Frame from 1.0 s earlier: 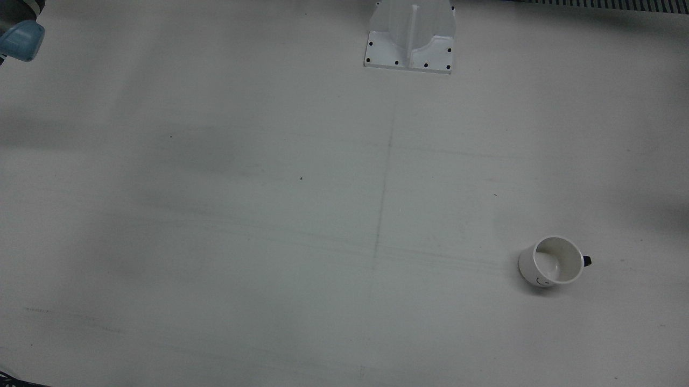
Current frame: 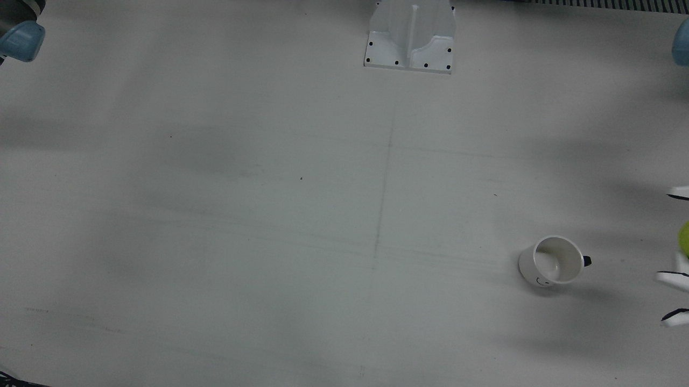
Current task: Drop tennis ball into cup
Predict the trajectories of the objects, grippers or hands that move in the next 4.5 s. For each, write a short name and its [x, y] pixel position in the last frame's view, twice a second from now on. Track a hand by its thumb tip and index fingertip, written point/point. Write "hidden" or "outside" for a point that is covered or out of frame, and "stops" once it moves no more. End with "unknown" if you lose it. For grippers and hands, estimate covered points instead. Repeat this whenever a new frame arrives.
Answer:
yellow-green tennis ball: [688, 240] [663, 235] [637, 230] [621, 230] [617, 235] [612, 240] [611, 241] [598, 244] [568, 257] [550, 266]
five-fingered robot hand: [669, 193]/[658, 276] [635, 190]/[622, 270] [601, 186]/[587, 265] [581, 186]/[570, 271] [578, 192]/[576, 291] [575, 198]/[582, 312] [574, 201]/[590, 323] [579, 197]/[600, 323] [588, 191]/[611, 328] [593, 187]/[618, 331]

